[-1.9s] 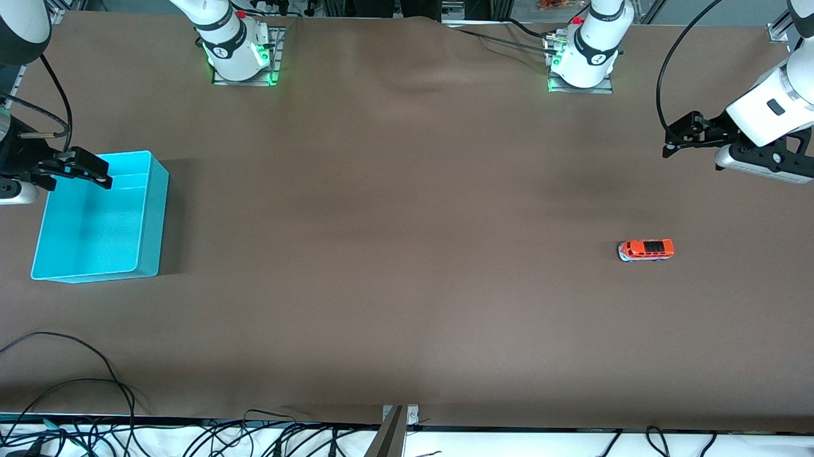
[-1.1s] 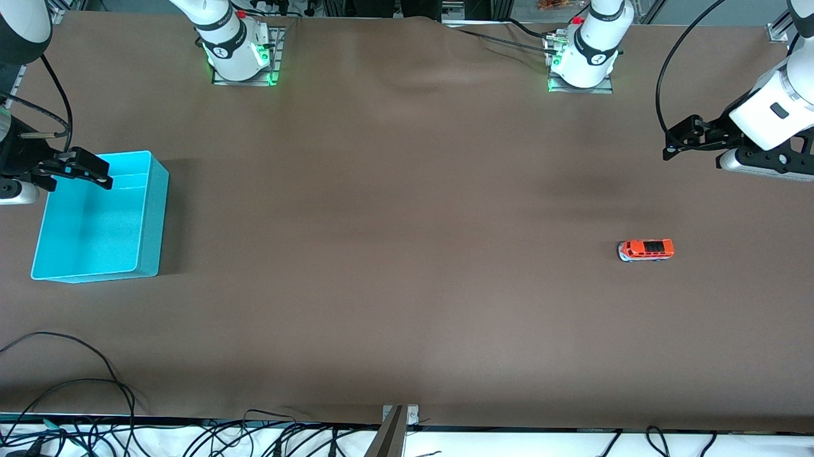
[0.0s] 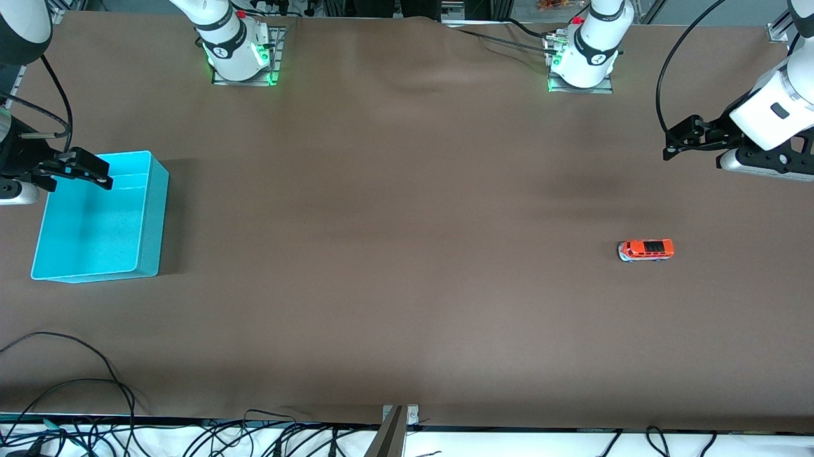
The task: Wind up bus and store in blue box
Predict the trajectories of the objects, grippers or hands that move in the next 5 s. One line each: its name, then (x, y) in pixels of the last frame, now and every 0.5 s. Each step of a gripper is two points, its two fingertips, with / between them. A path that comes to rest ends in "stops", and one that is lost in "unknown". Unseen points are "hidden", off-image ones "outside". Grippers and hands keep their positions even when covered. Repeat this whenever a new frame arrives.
robot's left gripper: (667, 155)/(715, 162) (667, 155)/(715, 162) (667, 155)/(715, 162) (667, 155)/(715, 162) (666, 155)/(714, 162) (665, 156)/(713, 164) (682, 156)/(726, 180) (699, 179)/(730, 214) (678, 199)/(694, 234) (668, 227)/(674, 261) (657, 231)/(662, 263)

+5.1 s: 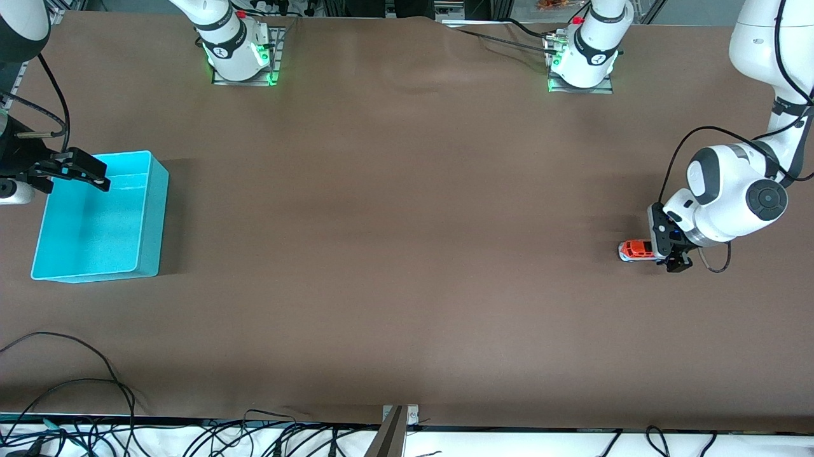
orange toy bus: (646, 250) (646, 250) (638, 250) (625, 250) (612, 250) (629, 250) (656, 250) (679, 250) (690, 249) (701, 249) (705, 249)
robot's left gripper: (656, 230)/(660, 262) (644, 230)/(648, 261) (642, 238)/(644, 256) (621, 240)/(622, 258) (607, 241)/(609, 258) (622, 241)/(625, 259) (651, 241)/(654, 259) (676, 241)/(679, 259) (688, 241)/(691, 258) (700, 241)/(703, 258) (706, 240)/(710, 258)

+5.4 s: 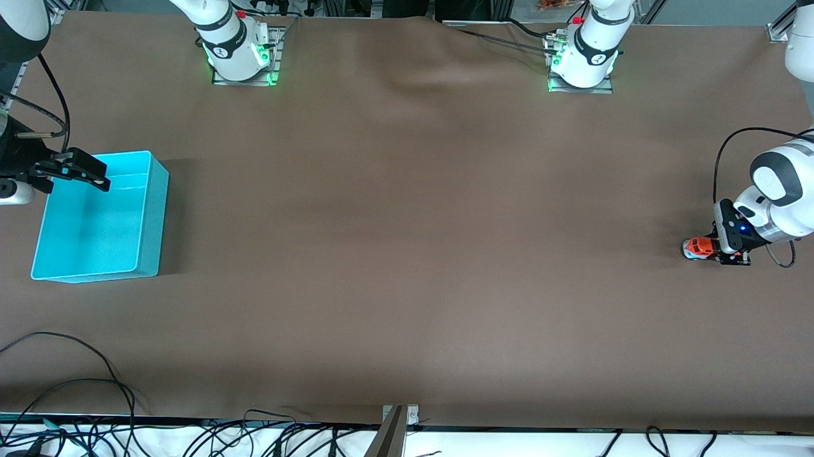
orange toy bus: (708, 249) (708, 249) (710, 248) (660, 247) (610, 246) (499, 248) (319, 251) (206, 253) (184, 253) stops
robot's left gripper: (707, 240)/(710, 258) (707, 240)/(711, 257) (706, 238)/(710, 257) (701, 229)/(707, 260) (705, 228)/(711, 262) (705, 213)/(715, 251) (701, 211)/(714, 250) (703, 209)/(719, 248) (709, 207)/(728, 246) (701, 194)/(729, 231) (697, 171)/(744, 197)

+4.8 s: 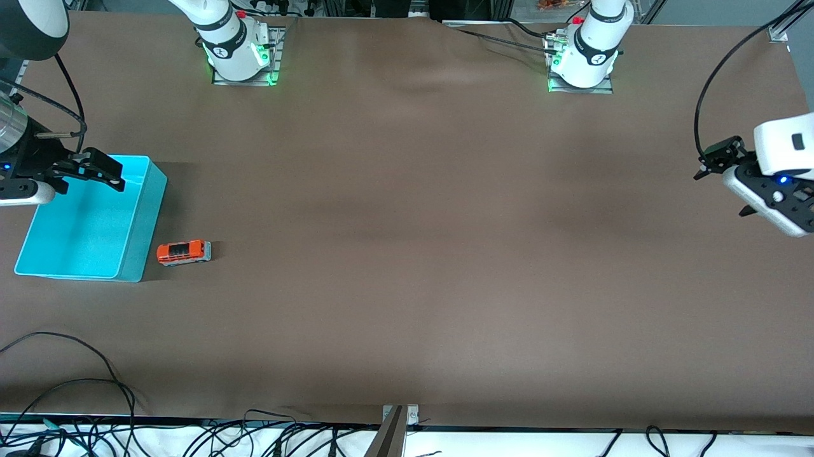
robot's left gripper: (700, 176)/(741, 209) (676, 166)/(726, 181) (672, 149)/(722, 159) (674, 149)/(723, 158) (672, 150)/(721, 158) (677, 151)/(726, 159) (677, 151)/(726, 159) (676, 151)/(725, 159) (675, 151)/(724, 158) (672, 141)/(721, 149) (672, 148)/(722, 157)
robot's right gripper: (68, 189)/(119, 186) (70, 187)/(121, 185) (77, 189)/(126, 187) (95, 200)/(141, 198) (127, 213)/(169, 211) (148, 221)/(185, 220) (158, 227)/(192, 228) (161, 225)/(187, 243) (173, 226)/(187, 252) (176, 229)/(186, 257) (178, 235)/(188, 262)

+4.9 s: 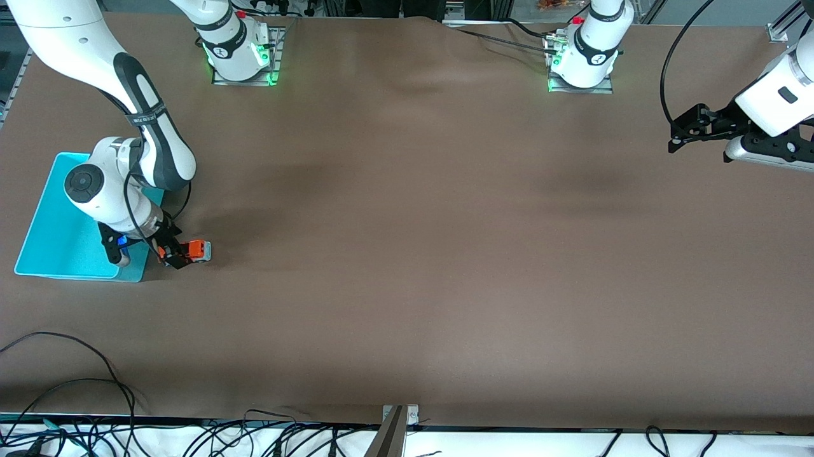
orange toy bus: (184, 253) (183, 253) (175, 250) (155, 236) (115, 219) (78, 208) (98, 205) (110, 206) (113, 208) (117, 210) (129, 211)
blue plastic box: (93, 218) (93, 218) (93, 218) (93, 218) (93, 218) (93, 218) (93, 218) (94, 219) (98, 220) (102, 220) (113, 222)
robot's right gripper: (178, 234)/(188, 261) (181, 239)/(190, 264) (181, 247)/(187, 263) (155, 229)/(164, 245) (118, 216)/(135, 228) (69, 201)/(92, 207) (96, 198)/(117, 201) (104, 197)/(125, 200) (97, 189)/(118, 191) (95, 193)/(128, 198) (104, 211)/(141, 222)

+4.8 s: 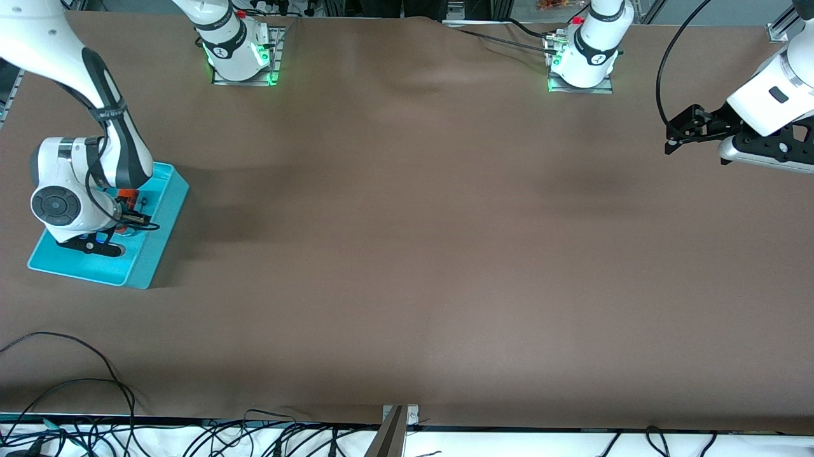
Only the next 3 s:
robot's right gripper: (108, 210)/(144, 219) (96, 205)/(135, 217) (99, 203)/(139, 216) (96, 186)/(136, 198) (93, 168)/(134, 176) (92, 161)/(135, 162) (89, 161)/(133, 163)

